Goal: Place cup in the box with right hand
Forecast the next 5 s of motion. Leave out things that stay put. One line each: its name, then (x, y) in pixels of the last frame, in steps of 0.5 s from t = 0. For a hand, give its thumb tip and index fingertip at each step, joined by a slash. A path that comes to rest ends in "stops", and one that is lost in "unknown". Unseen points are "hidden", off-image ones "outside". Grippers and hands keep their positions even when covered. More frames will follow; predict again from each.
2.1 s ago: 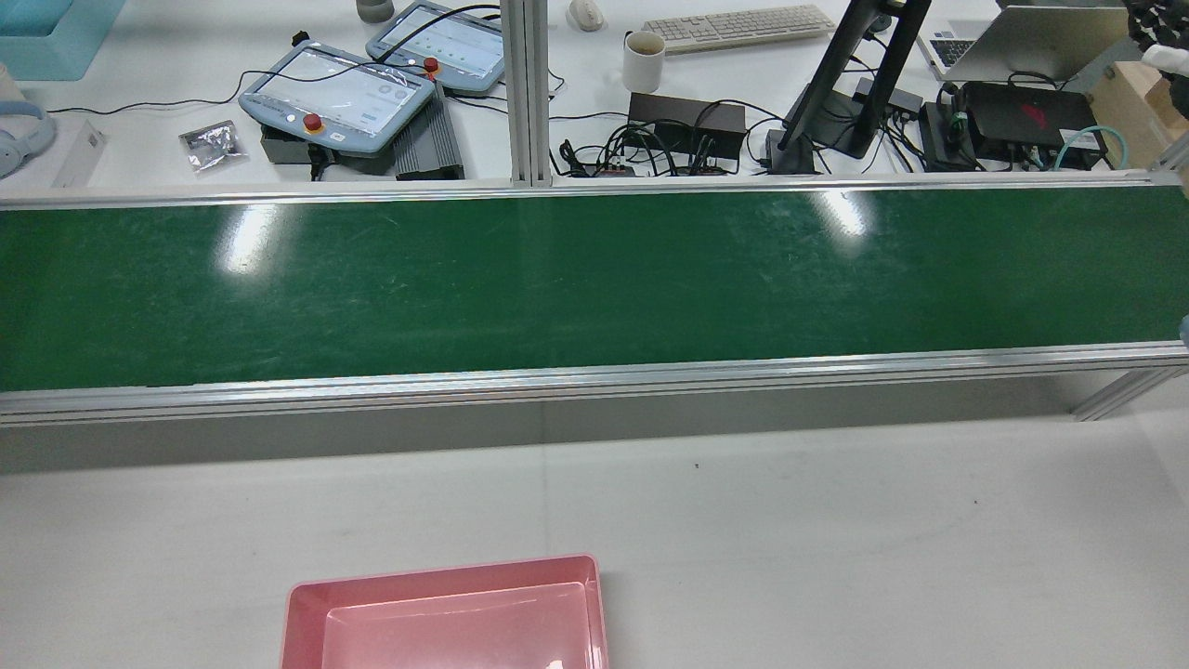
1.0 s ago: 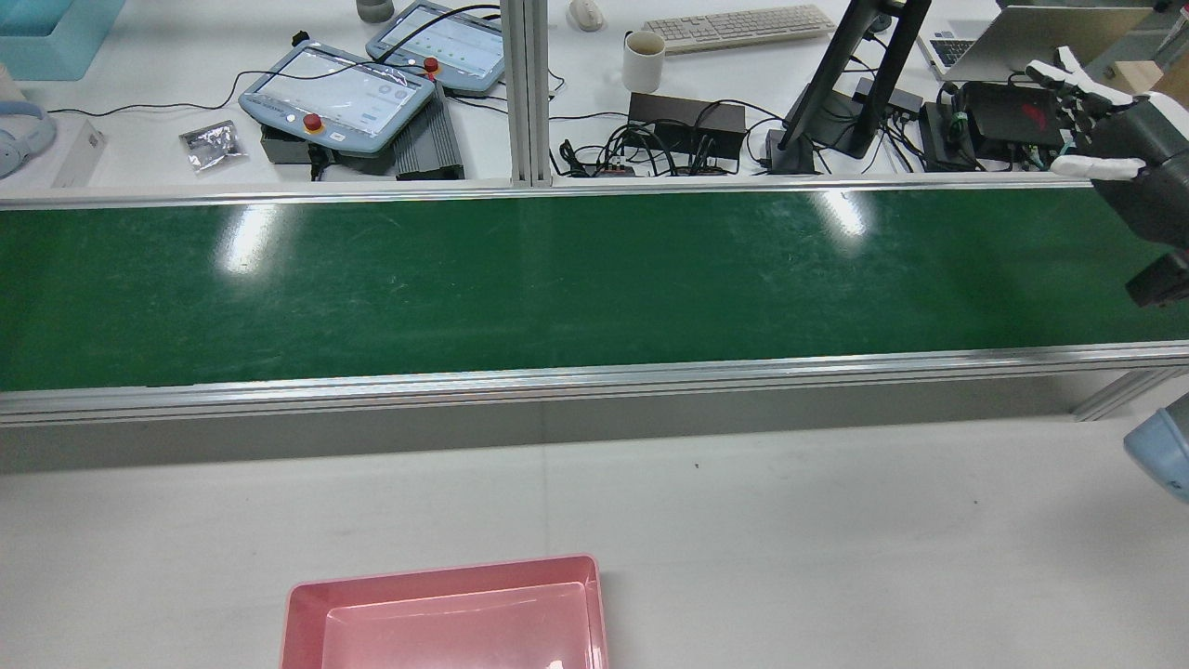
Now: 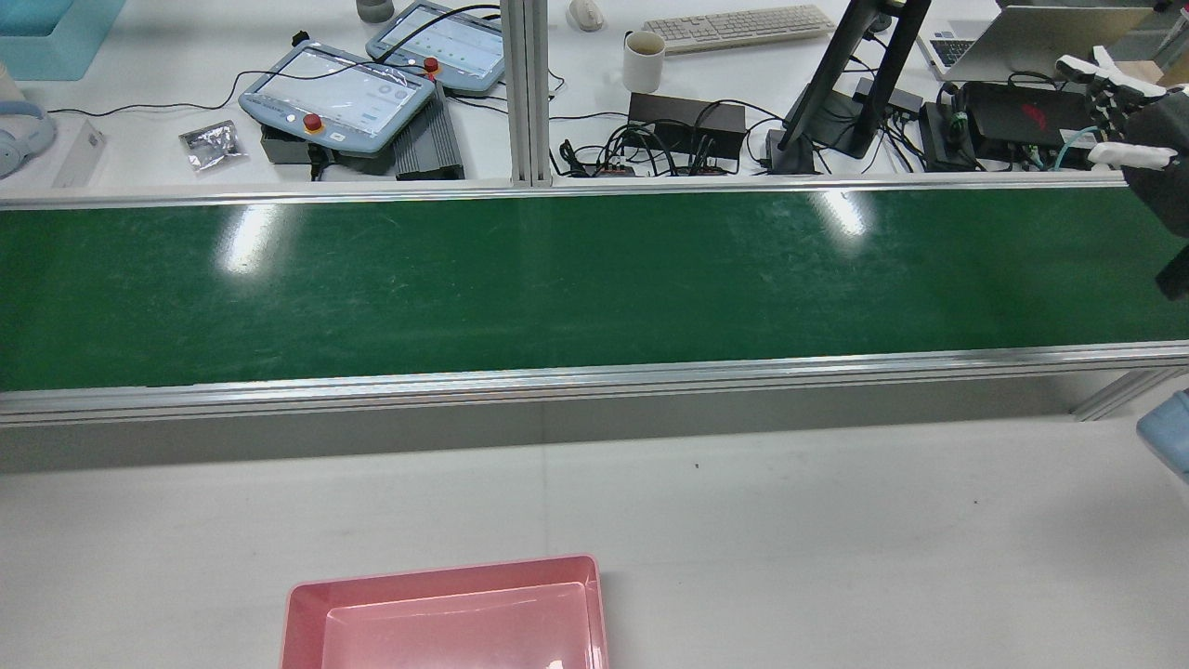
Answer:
right robot hand: (1089, 152)/(1059, 61) (1048, 165)/(1025, 67) (1037, 167)/(1014, 69) (1026, 165)/(1013, 73) (1030, 166)/(1010, 80) (1003, 177)/(978, 90) (975, 187)/(946, 99) (954, 197)/(923, 105) stops

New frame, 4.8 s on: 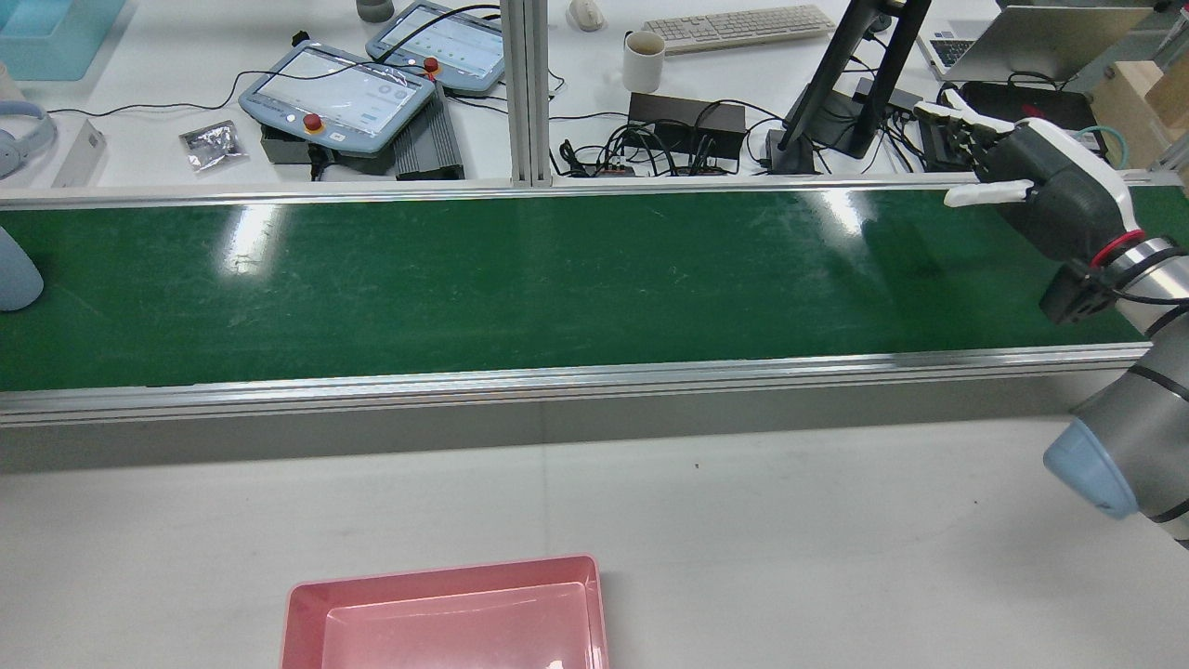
light blue plastic cup: (4, 266) (19, 255) (52, 253) (88, 251) (123, 250) (159, 249) (196, 247) (232, 246) (270, 245) (308, 243) (346, 242)
right robot hand: (944, 197)/(916, 106) (957, 178)/(933, 91) (951, 175)/(921, 87) (937, 187)/(914, 94) (924, 200)/(906, 100) (910, 212)/(899, 106) (906, 210)/(895, 116) (901, 209)/(892, 126) (898, 211)/(889, 129) (897, 218)/(888, 127) (896, 224)/(886, 125)

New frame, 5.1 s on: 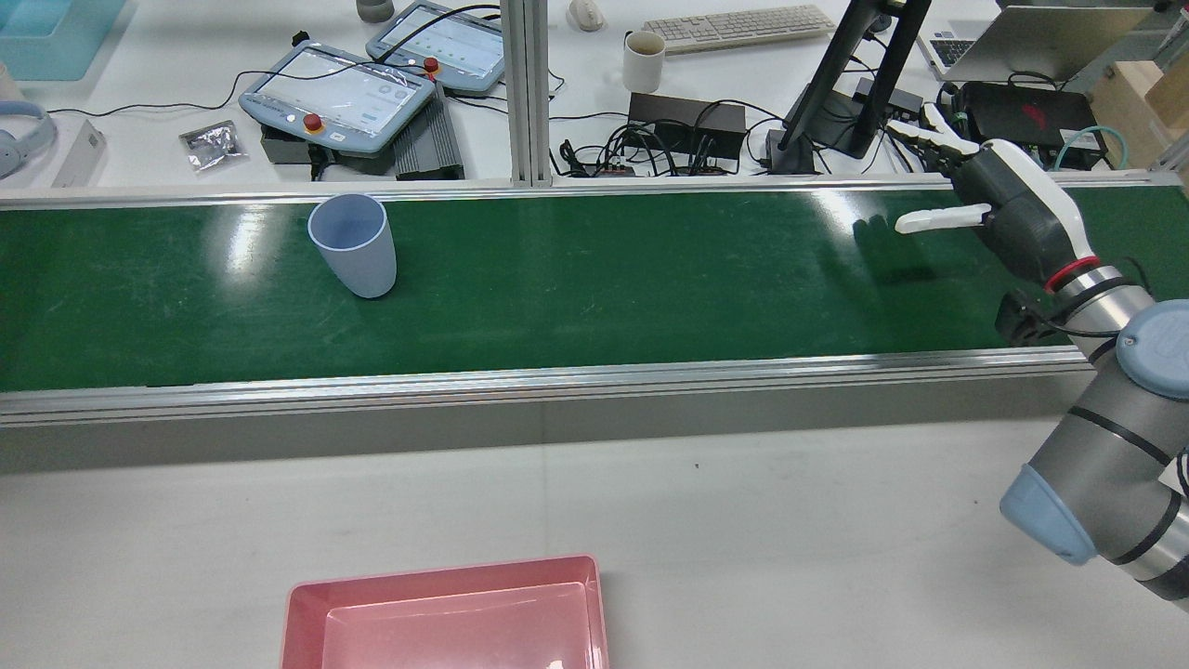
light blue plastic cup: (353, 242) (390, 242) (428, 240) (465, 239) (502, 238) (539, 237) (575, 236) (612, 234) (647, 234) (682, 232) (714, 232)
right robot hand: (895, 225)/(886, 125) (858, 210)/(850, 125) (838, 215)/(830, 132) (836, 217)/(829, 133) (837, 216)/(832, 132) (838, 216)/(832, 132) (838, 217)/(831, 132) (828, 222)/(820, 137) (807, 238)/(796, 154) (786, 246)/(772, 162) (772, 258)/(756, 175)

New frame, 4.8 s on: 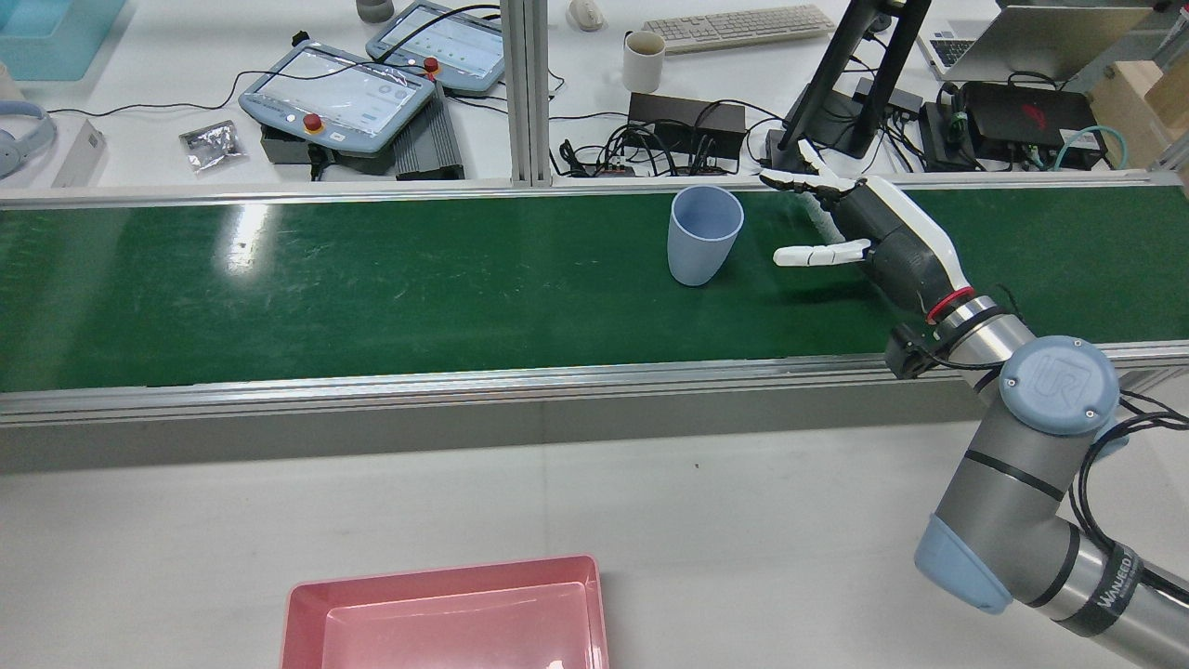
light blue plastic cup: (704, 232) (738, 230) (760, 225) (783, 220) (805, 214) (769, 209) (630, 378) (563, 527) (529, 603) (523, 620) (493, 628)
right robot hand: (775, 256)/(758, 173) (765, 262)/(750, 178) (766, 250)/(750, 182) (767, 237)/(749, 185) (767, 223)/(749, 186) (728, 240)/(696, 193) (591, 441)/(541, 361) (531, 590)/(477, 475) (498, 664)/(440, 533) (506, 667)/(438, 536) (650, 514)/(602, 393)

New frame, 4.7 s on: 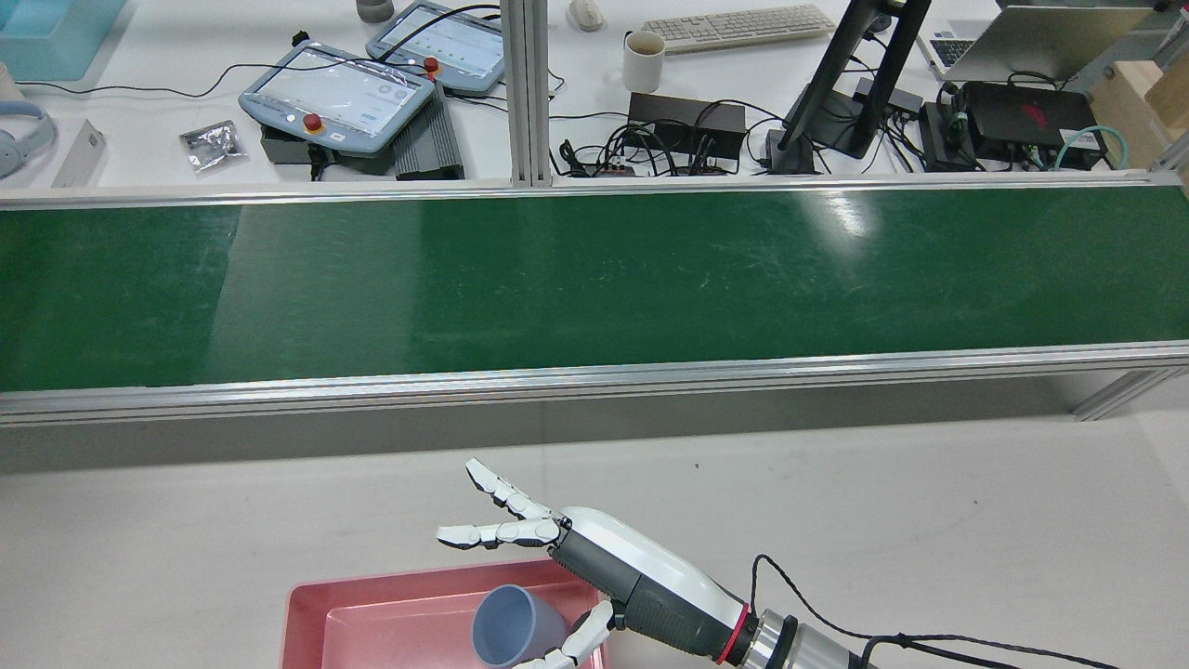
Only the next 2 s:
light blue plastic cup: (520, 628) (472, 627) (424, 626) stops
right robot hand: (509, 667)/(437, 537) (763, 389)/(735, 277) (1015, 114)/(1030, 21) (1069, 130)/(1085, 51) (1109, 141)/(1126, 72)

